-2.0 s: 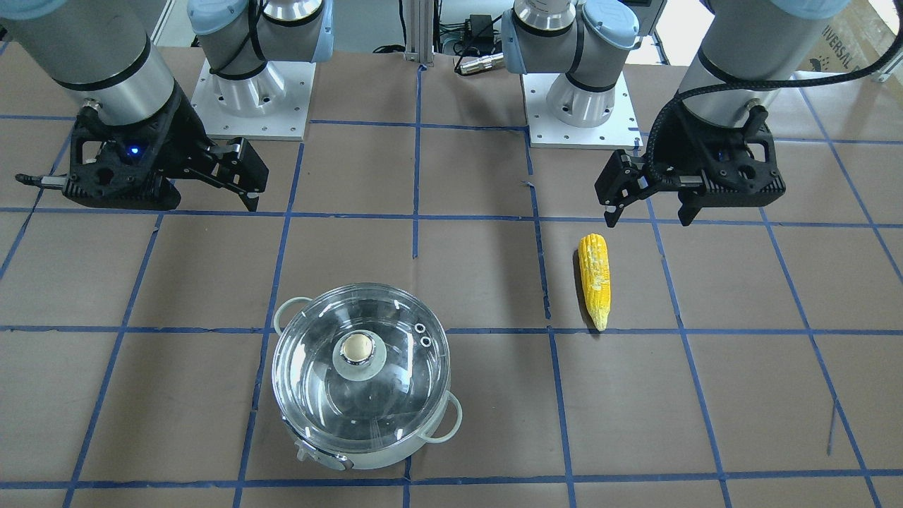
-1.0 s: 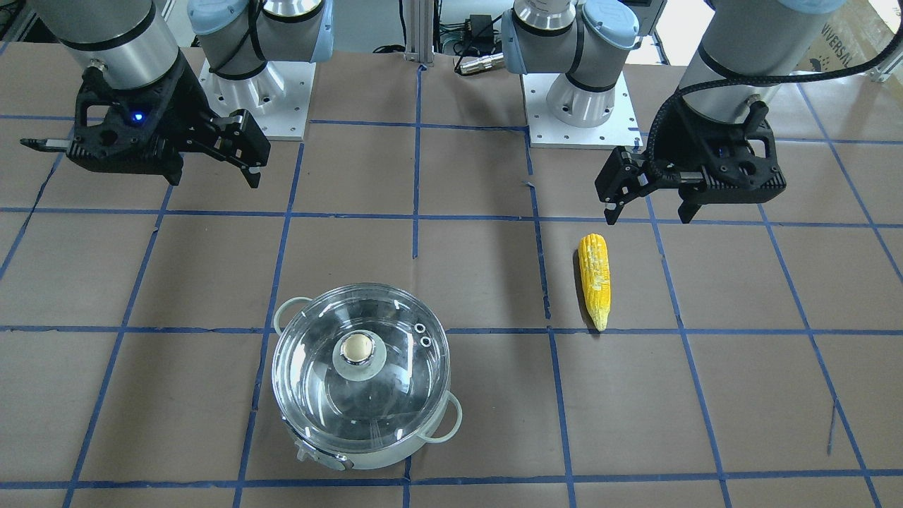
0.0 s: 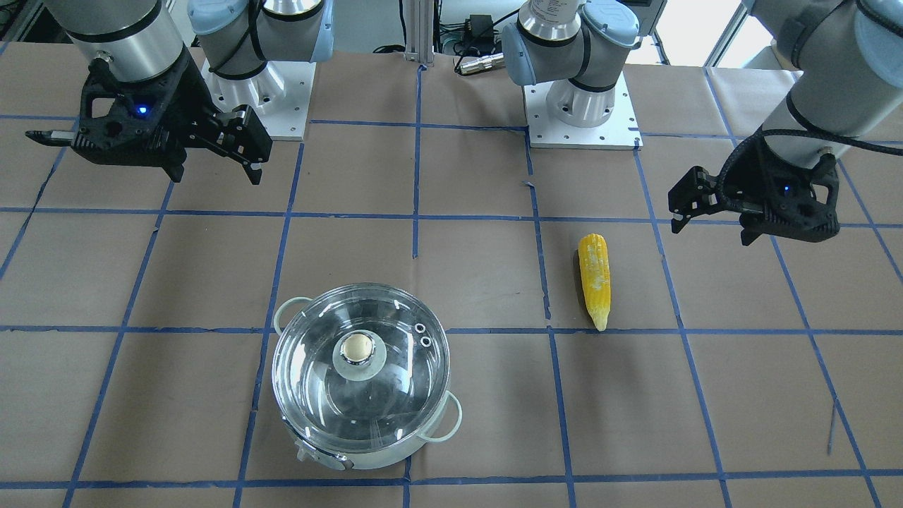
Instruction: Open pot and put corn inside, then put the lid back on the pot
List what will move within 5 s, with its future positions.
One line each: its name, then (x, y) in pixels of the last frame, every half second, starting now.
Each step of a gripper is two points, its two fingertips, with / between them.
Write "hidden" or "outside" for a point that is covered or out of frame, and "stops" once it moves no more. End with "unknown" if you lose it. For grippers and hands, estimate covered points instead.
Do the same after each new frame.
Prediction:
yellow corn cob: (595, 281) (595, 281) (595, 281) (595, 281) (595, 281) (596, 281) (597, 281) (598, 282) (610, 275) (631, 262) (635, 256)
robot's left gripper: (739, 239)/(675, 229) (719, 261)/(661, 252) (675, 272)/(621, 270) (645, 273)/(596, 274) (629, 269)/(584, 272) (624, 266)/(579, 269) (620, 272)/(576, 274) (616, 276)/(581, 278) (610, 278)/(596, 279) (635, 261)/(626, 262) (641, 251)/(632, 252)
robot's right gripper: (258, 183)/(186, 180) (258, 183)/(187, 180) (258, 184)/(187, 182) (257, 185)/(187, 182) (256, 173)/(185, 170) (258, 178)/(186, 176) (256, 219)/(181, 218) (298, 256)/(222, 261) (352, 290)/(278, 300) (383, 318)/(314, 330) (395, 337)/(328, 349)

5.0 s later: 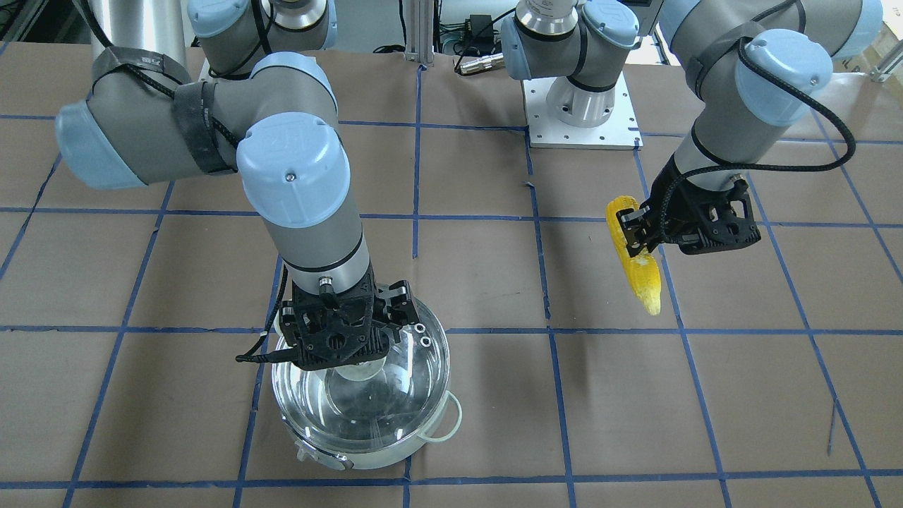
yellow corn cob: (635, 255) (632, 254) (630, 255) (628, 257) (626, 259) (623, 261) (588, 274) (524, 295) (471, 322) (427, 356) (393, 381)
glass pot lid: (361, 367) (361, 367) (362, 366) (364, 366) (353, 357) (339, 347) (297, 326) (231, 294) (200, 272) (199, 258) (201, 243)
robot's left gripper: (641, 251)/(631, 252) (639, 250)/(629, 251) (637, 251)/(627, 252) (634, 252)/(624, 253) (637, 256)/(627, 257) (640, 257)/(630, 258) (614, 256)/(604, 258) (547, 274)/(537, 278) (459, 325)/(449, 329) (408, 365)/(397, 370) (403, 370)/(392, 375)
robot's right gripper: (396, 337)/(329, 349) (395, 346)/(336, 356) (388, 350)/(344, 357) (383, 351)/(348, 357) (381, 350)/(345, 356) (373, 338)/(335, 345) (306, 307)/(263, 310) (224, 269)/(179, 269) (216, 254)/(170, 254) (214, 250)/(168, 250) (214, 220)/(169, 219)

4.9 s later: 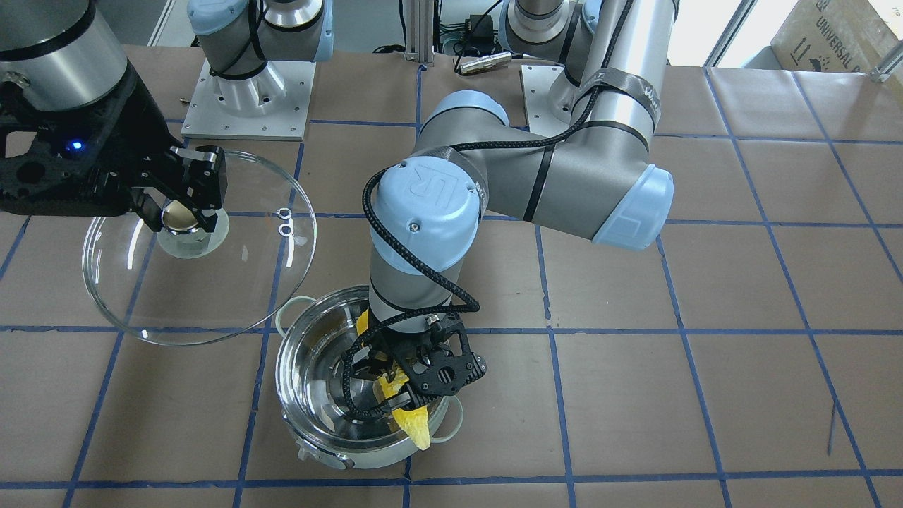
glass pot lid: (199, 247) (209, 229) (220, 211) (225, 200) (224, 200) (224, 200) (229, 204) (250, 214) (261, 220) (268, 226) (270, 229)
robot's left gripper: (404, 370)/(393, 375) (396, 368)/(385, 372) (394, 365)/(380, 371) (412, 356)/(360, 380) (438, 358)/(375, 382) (559, 349)/(491, 363) (652, 292)/(586, 299) (673, 256)/(609, 263) (668, 239)/(606, 245) (674, 243)/(611, 249) (675, 245)/(611, 250)
robot's right gripper: (214, 228)/(168, 227) (223, 200)/(180, 199) (235, 190)/(194, 189) (237, 181)/(196, 181) (236, 181)/(195, 180) (237, 180)/(196, 179) (241, 182)/(200, 182) (263, 195)/(223, 196) (275, 200)/(235, 202) (284, 208)/(244, 211) (282, 209)/(242, 213)

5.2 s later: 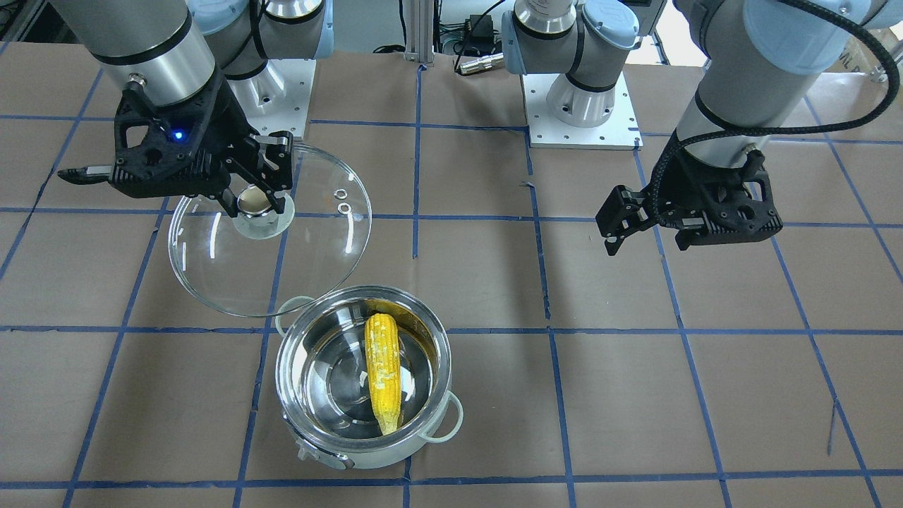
glass pot lid: (269, 230) (299, 268) (313, 293) (323, 314) (326, 335) (332, 349) (345, 354) (353, 356) (359, 357) stops
robot's right gripper: (283, 211)/(243, 214) (310, 245)/(272, 249) (330, 285)/(292, 291) (339, 297)/(303, 302) (343, 315)/(305, 320) (348, 330)/(309, 337) (363, 332)/(325, 340) (375, 336)/(338, 344) (383, 339)/(347, 347) stops

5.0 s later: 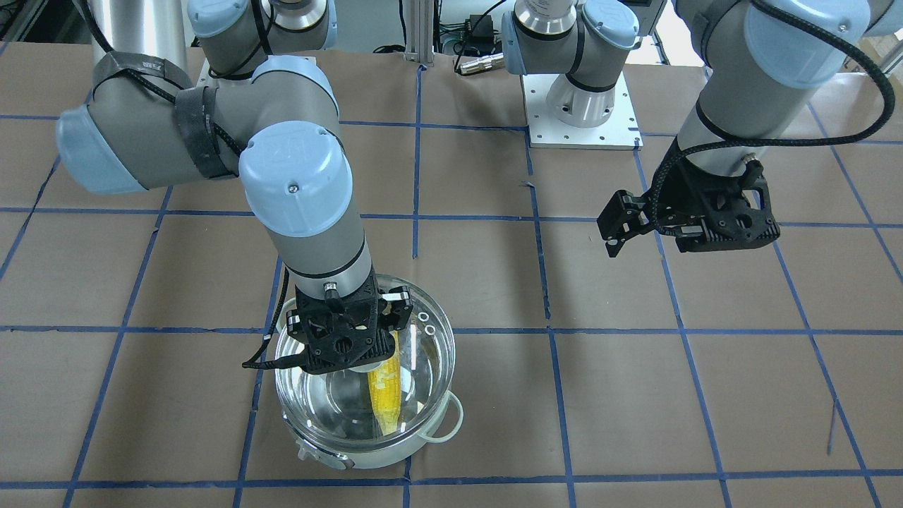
robot's right gripper: (384, 342)/(348, 350) (394, 337)/(333, 350) (395, 332)/(327, 346) (370, 323)/(297, 336) (297, 290)/(218, 296) (276, 257)/(197, 260) (278, 217)/(201, 222) (284, 203)/(210, 209) stops

